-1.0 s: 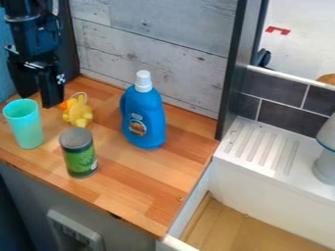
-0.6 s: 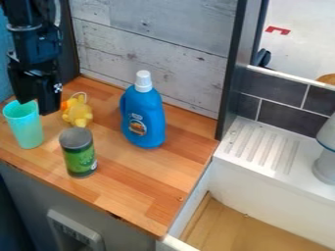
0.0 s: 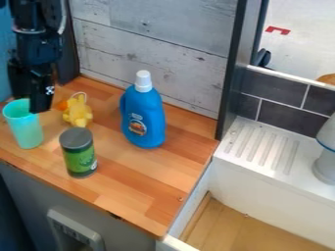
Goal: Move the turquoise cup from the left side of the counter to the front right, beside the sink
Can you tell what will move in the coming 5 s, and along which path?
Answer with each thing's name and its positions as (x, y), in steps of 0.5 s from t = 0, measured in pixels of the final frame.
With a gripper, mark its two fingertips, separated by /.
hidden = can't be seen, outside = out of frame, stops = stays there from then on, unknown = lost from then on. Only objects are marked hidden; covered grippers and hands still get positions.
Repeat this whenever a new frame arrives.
turquoise cup: (24, 124) (24, 124) (24, 124) (24, 118) (16, 105) (36, 81) (82, 115) (128, 149) (140, 166) (144, 177) (148, 189)
black robot gripper: (20, 98)/(39, 112) (18, 103)/(36, 117) (18, 116)/(36, 132) (27, 120)/(36, 131) (20, 110)/(25, 116) (41, 86)/(45, 91) (85, 122)/(90, 127) (130, 158)/(134, 164) (138, 164)/(145, 175) (137, 162)/(148, 179) (136, 160)/(151, 184)

